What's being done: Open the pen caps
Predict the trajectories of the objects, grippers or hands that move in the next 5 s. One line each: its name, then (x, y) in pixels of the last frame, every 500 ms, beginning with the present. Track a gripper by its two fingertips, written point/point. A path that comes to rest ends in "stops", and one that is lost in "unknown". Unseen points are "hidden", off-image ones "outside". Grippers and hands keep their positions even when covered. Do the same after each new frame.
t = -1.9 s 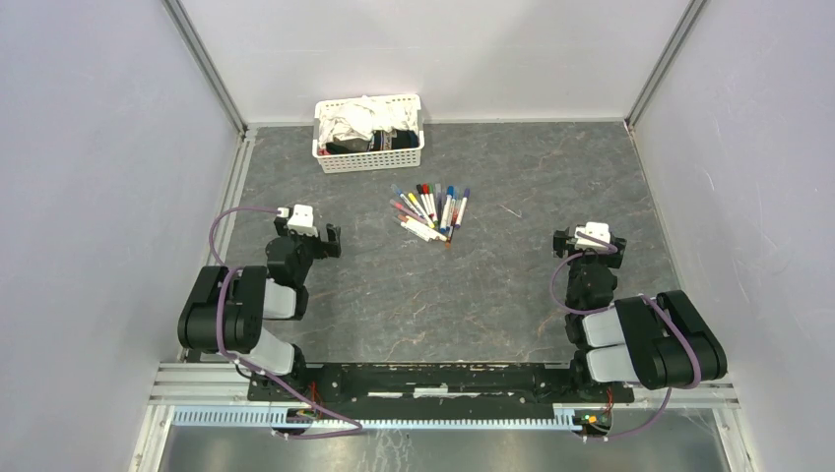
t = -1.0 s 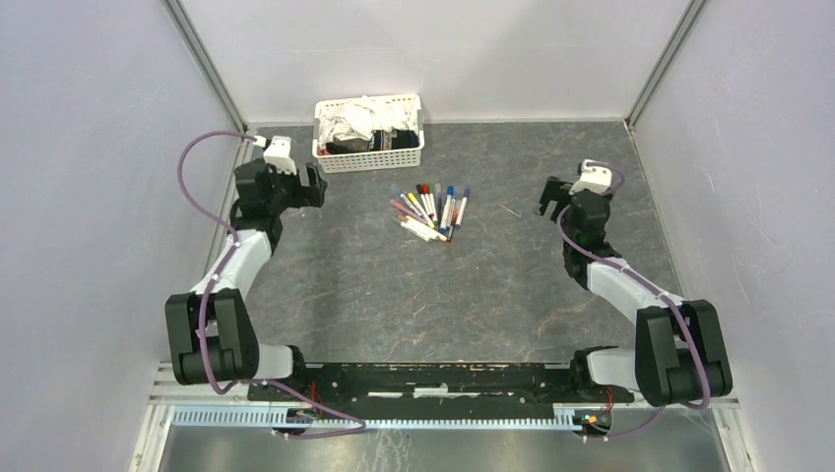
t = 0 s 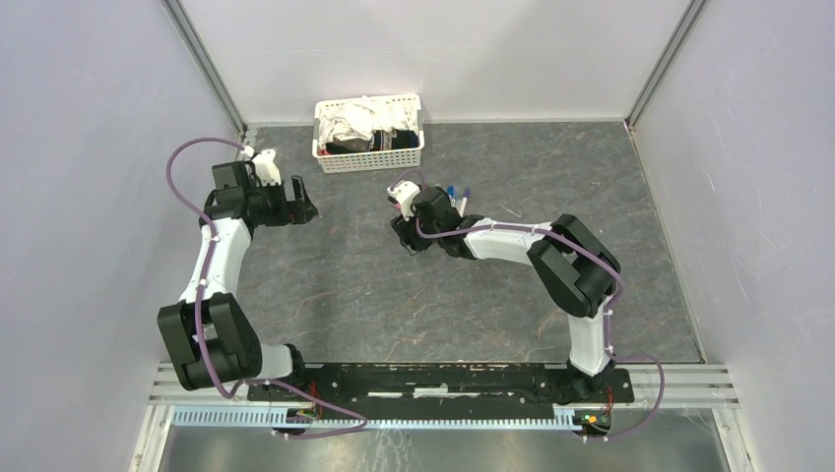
white marker with grey tip: hidden hidden hidden hidden hidden hidden (409, 237) (377, 261) (380, 274) (385, 292) (389, 307)
translucent grey pen cap: hidden hidden hidden hidden hidden hidden (388, 230) (359, 254) (358, 271) (365, 299) (374, 317)
robot's left gripper: (285, 213)/(316, 211) (293, 215)/(322, 216) (296, 217)/(324, 218) (296, 219)/(324, 219) (296, 219)/(324, 219) (296, 219)/(324, 220) (303, 223)/(329, 229) (334, 252)/(341, 281) (358, 263)/(356, 294) (360, 278)/(357, 302) (356, 271)/(357, 293)
robot's right gripper: (403, 242)/(415, 229) (405, 240)/(417, 228) (409, 235)/(419, 225) (411, 237)/(421, 227) (409, 237)/(418, 228) (411, 244)/(418, 236) (411, 242)/(411, 242) (392, 263)/(392, 263) (393, 283)/(393, 283) (391, 281)/(391, 281) (398, 284)/(402, 271)

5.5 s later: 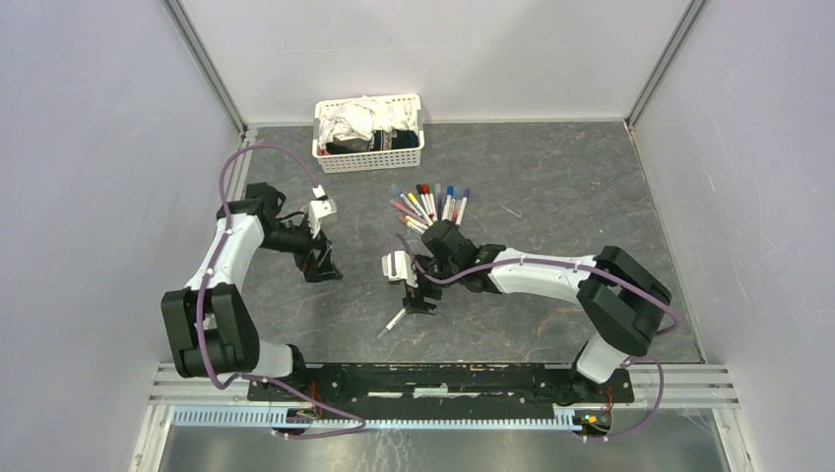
white marker with grey tip: (393, 321) (393, 312) (393, 300) (393, 287) (388, 284) (388, 279) (388, 274) (401, 268) (460, 260) (508, 254) (513, 257)
translucent grey pen cap: (382, 332) (380, 321) (377, 304) (373, 287) hidden hidden hidden hidden hidden hidden (364, 266)
robot's left gripper: (332, 250)/(342, 275) (325, 243)/(339, 266) (326, 251)/(338, 277) (352, 277)/(352, 312) (365, 269)/(362, 299) (366, 282)/(366, 285) (370, 278)/(370, 281) (371, 267)/(371, 270) (354, 263)/(354, 265) (360, 264)/(361, 266) (362, 258)/(367, 269)
robot's right gripper: (406, 312)/(402, 282) (405, 329)/(397, 309) (395, 314)/(395, 314) (396, 287)/(396, 287) (382, 278)/(382, 278) (384, 284)/(383, 279) (373, 285)/(372, 279) (382, 271)/(382, 270) (436, 268)/(436, 267) (500, 246)/(501, 245) (502, 248)/(512, 245)

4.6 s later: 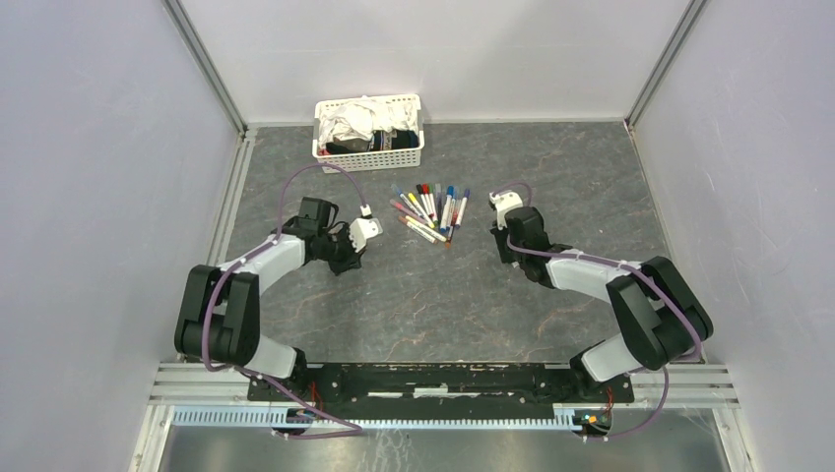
white marker with orange tip: (419, 229) (419, 229) (419, 229) (419, 229) (419, 229) (419, 229) (419, 229) (419, 229) (419, 229) (419, 229) (402, 256)
orange pen cap: (402, 218) (402, 218) (402, 218) (402, 218) (402, 218) (402, 218) (402, 218) (402, 218) (401, 220) (401, 222) (385, 248)
robot's left gripper: (360, 262)/(361, 264) (361, 258)/(367, 271) (357, 205)/(374, 231) (317, 186)/(344, 208) (316, 192)/(344, 213) (317, 194)/(344, 216) (317, 195)/(344, 216) (321, 198)/(347, 219) (321, 198)/(347, 220) (324, 202)/(349, 224) (344, 243)/(355, 274)
robot's right gripper: (502, 244)/(504, 243) (502, 248)/(513, 245) (475, 221)/(488, 215) (421, 250)/(432, 240) (421, 249)/(432, 239) (414, 237)/(424, 228) (417, 242)/(424, 236) (417, 239)/(424, 232) (422, 239)/(429, 234) (421, 238)/(422, 237) (408, 257)/(408, 257)

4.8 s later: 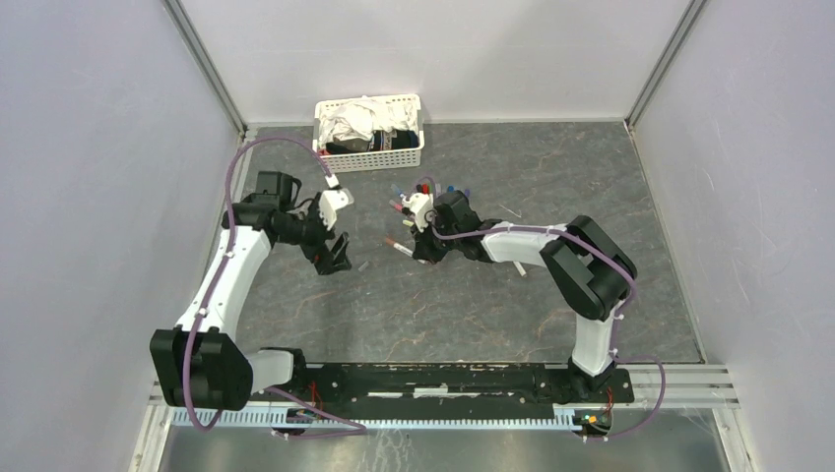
white marker with orange tip: (406, 250) (394, 269) (391, 276) (397, 279) (397, 280) (400, 275) (420, 262) (459, 252) (489, 244) (501, 259) (501, 259)
orange pen cap: (390, 241) (375, 263) (371, 271) (376, 277) (376, 277) (379, 270) (385, 258) hidden hidden (363, 250) (363, 257)
robot's left gripper: (336, 237)/(351, 265) (361, 250)/(364, 282) (371, 269)/(369, 287) (373, 278)/(373, 278) (375, 282)/(375, 282) (376, 276)/(376, 276) (340, 235)/(340, 235) (352, 257)/(352, 257) (358, 249)/(358, 249) (361, 253)/(364, 262) (358, 196)/(374, 226)
robot's right gripper: (415, 253)/(415, 253) (404, 272)/(404, 272) (403, 276)/(403, 276) (400, 280)/(401, 276) (387, 283)/(387, 281) (391, 283)/(391, 283) (433, 271)/(433, 271) (465, 254)/(465, 254) (490, 245)/(491, 245) (494, 255)/(503, 252) (470, 230)/(485, 224)

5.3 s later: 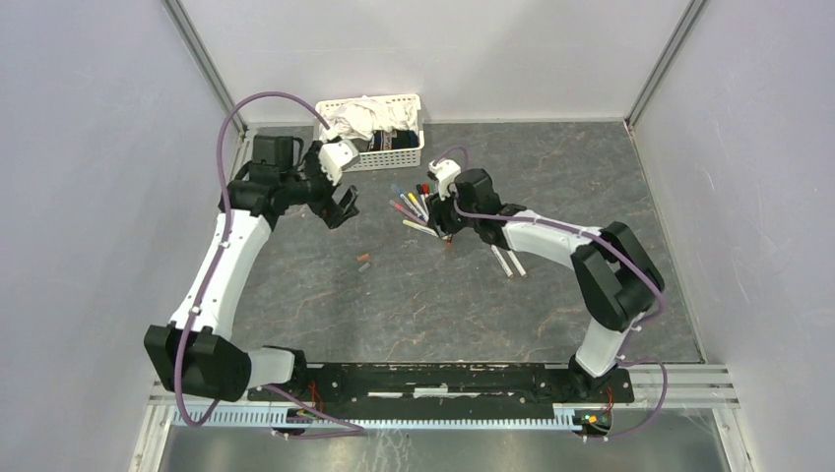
white marker with pale yellow tip: (425, 229) (425, 229) (425, 229) (419, 240) (402, 261) (389, 271) (388, 272) (391, 275) (392, 273) (394, 273) (428, 278)
pale yellow pen cap: (408, 222) (408, 222) (410, 221) (403, 231) (384, 253) (368, 265) (368, 267) (372, 268) (371, 268) (373, 268) (357, 253)
robot's left gripper: (336, 181)/(358, 210) (334, 193)/(356, 219) (339, 198)/(359, 224) (343, 208)/(362, 233) (360, 249)/(363, 278) (370, 257)/(368, 283) (373, 274)/(373, 276) (378, 276)/(378, 278) (376, 272)/(374, 282) (373, 270)/(372, 273) (350, 249)/(350, 252)
robot's right gripper: (429, 223)/(442, 214) (430, 241)/(442, 231) (430, 241)/(439, 232) (426, 244)/(426, 244) (410, 260)/(411, 259) (401, 274)/(401, 273) (397, 275)/(398, 271) (378, 284)/(379, 277) (379, 283)/(379, 281) (379, 282)/(379, 280) (426, 284)/(427, 282)

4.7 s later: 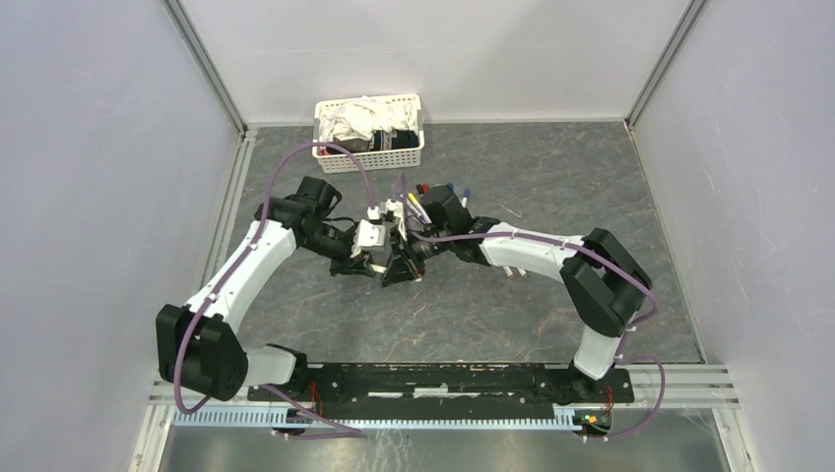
white marker with pale yellow tip: (395, 272) (450, 282) (502, 233) (516, 247) (526, 258) stops
white marker with purple cap: (462, 207) (462, 207) (462, 207) (462, 207) (462, 207) (462, 207) hidden hidden (463, 207) (468, 206) (446, 228)
pale yellow pen cap: (374, 267) (346, 243) (365, 244) hidden (365, 249) (365, 249) (365, 249) (365, 249) (365, 249) (365, 249) hidden
robot's left gripper: (374, 270)/(373, 273) (348, 245)/(348, 248) (364, 247)/(365, 250) (365, 247)/(368, 252) (362, 222)/(375, 246) (333, 169)/(360, 195) (334, 189)/(360, 214) (339, 196)/(364, 221) (341, 200)/(365, 225) (349, 204)/(370, 230) (366, 218)/(377, 251)
robot's right gripper: (383, 282)/(383, 280) (437, 287)/(438, 286) (495, 235)/(497, 234) (523, 248)/(525, 247) (520, 248)/(528, 247) (500, 232)/(513, 229) (457, 221)/(466, 218) (462, 206)/(468, 205) (468, 206)/(471, 205) (480, 211)/(480, 211) (455, 218)/(455, 218)

